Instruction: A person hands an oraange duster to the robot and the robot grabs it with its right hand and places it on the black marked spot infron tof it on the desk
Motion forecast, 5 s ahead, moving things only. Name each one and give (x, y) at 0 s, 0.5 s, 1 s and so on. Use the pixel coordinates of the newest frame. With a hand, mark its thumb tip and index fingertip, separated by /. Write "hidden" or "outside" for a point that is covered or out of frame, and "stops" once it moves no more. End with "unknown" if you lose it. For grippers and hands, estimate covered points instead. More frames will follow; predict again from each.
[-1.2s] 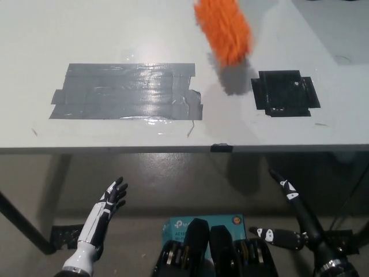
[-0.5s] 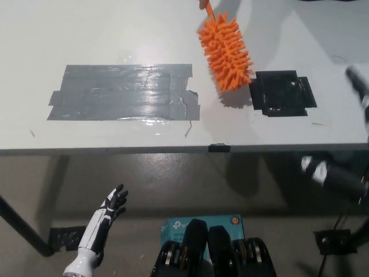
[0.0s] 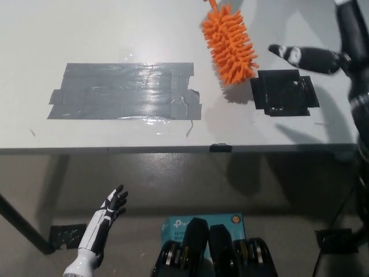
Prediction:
orange duster: (227, 38) (231, 38) (231, 40) (230, 43) (233, 44) (244, 44) (271, 30) (306, 19) (303, 46) (281, 82) (281, 93)
left robot hand: (115, 190)/(122, 185) (116, 187)/(123, 183) (117, 184)/(124, 180) (118, 180)/(125, 175) (119, 175)/(126, 170) (120, 169)/(128, 164) (122, 168)/(130, 163) (123, 170)/(131, 165) (123, 171)/(131, 166) (123, 169)/(130, 164) (123, 168)/(131, 163)
right robot hand: (269, 48)/(326, 0) (243, 49)/(273, 7) (223, 64)/(248, 22) (211, 70)/(237, 32) (222, 78)/(242, 45) (242, 75)/(256, 51) (265, 58)/(283, 36) (298, 48)/(318, 23) (303, 79)/(317, 49) (290, 108)/(293, 72) (288, 94)/(296, 45)
human hand: (205, 1)/(212, 0) outside (209, 3)/(217, 0) (209, 5)/(216, 0) (212, 7)/(219, 1) (221, 7)/(227, 1) (225, 3)/(232, 0) outside outside outside outside

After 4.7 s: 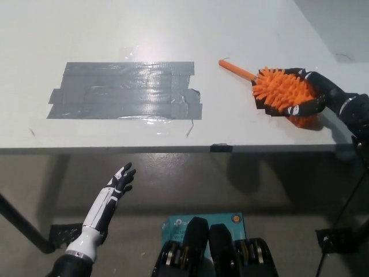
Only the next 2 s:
left robot hand: (123, 167)/(131, 163) (123, 168)/(130, 163) (123, 168)/(130, 164) (123, 171)/(130, 167) (121, 189)/(128, 185)
right robot hand: (284, 112)/(283, 72) (290, 81)/(305, 28) (315, 41)/(360, 0) (293, 126)/(343, 36) (275, 186)/(305, 136)

